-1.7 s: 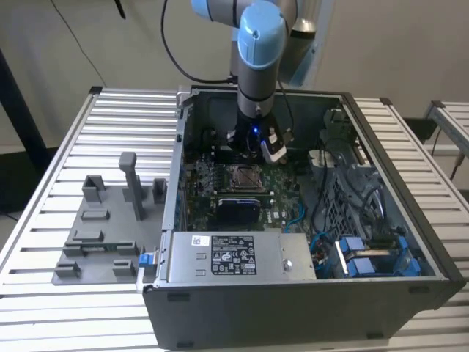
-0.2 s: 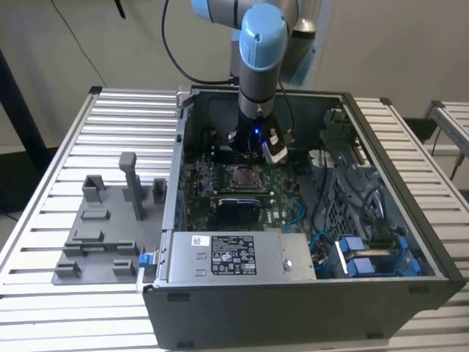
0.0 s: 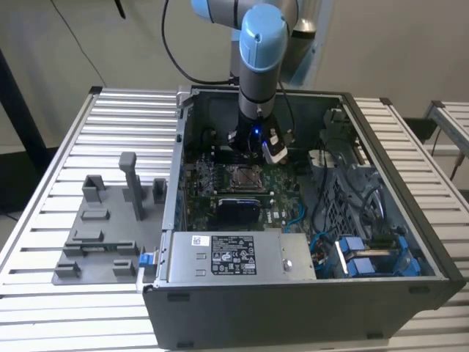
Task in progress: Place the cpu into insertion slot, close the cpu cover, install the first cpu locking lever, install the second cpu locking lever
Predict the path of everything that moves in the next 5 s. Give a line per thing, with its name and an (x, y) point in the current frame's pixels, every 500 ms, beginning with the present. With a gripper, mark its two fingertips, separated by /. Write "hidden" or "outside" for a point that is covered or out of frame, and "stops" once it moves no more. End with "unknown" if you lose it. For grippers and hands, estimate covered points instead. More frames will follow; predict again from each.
black robot gripper: (251, 164)/(254, 164) (251, 164)/(254, 164) (251, 165)/(254, 165) (251, 165)/(254, 165) (251, 165)/(254, 165) (251, 165)/(254, 165) (251, 165)/(254, 165) (251, 164)/(254, 164) (248, 161)/(251, 161) (244, 155)/(247, 155) (239, 149)/(242, 149)

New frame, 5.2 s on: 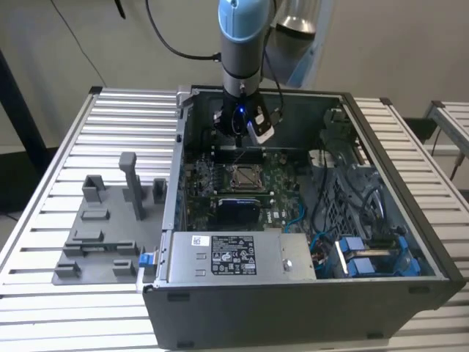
black robot gripper: (237, 147)/(240, 147) (234, 148)/(237, 148) (234, 152)/(237, 152) (234, 155)/(237, 155) (234, 157)/(237, 157) (236, 159)/(239, 159) (238, 161)/(241, 161) (240, 162)/(243, 162) (243, 164)/(245, 164) (245, 165)/(248, 165) (247, 166)/(250, 166)

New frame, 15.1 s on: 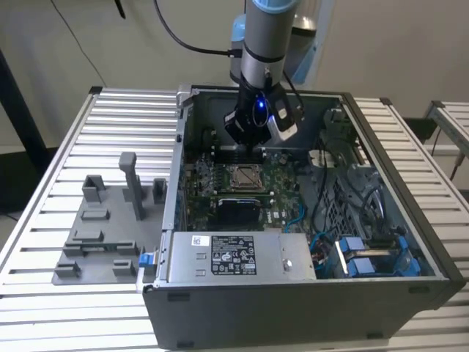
black robot gripper: (248, 155)/(251, 155) (246, 159)/(249, 159) (245, 164)/(248, 164) (243, 169)/(246, 169) (242, 169)/(245, 169) (240, 169)/(243, 169) (238, 169)/(241, 169) (237, 169)/(240, 169) stops

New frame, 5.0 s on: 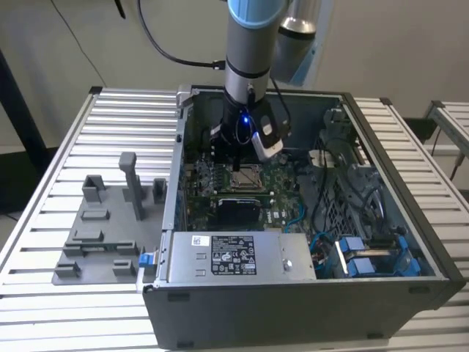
second metal cpu locking lever: (248, 178) (248, 179) (247, 181) (246, 182) (245, 183) stops
black robot gripper: (234, 171)/(237, 171) (234, 172)/(237, 172) (232, 176)/(235, 176) (230, 179)/(233, 179) (229, 180)/(232, 180) (227, 182)/(230, 182) (226, 182)/(229, 182) (226, 183)/(229, 183) stops

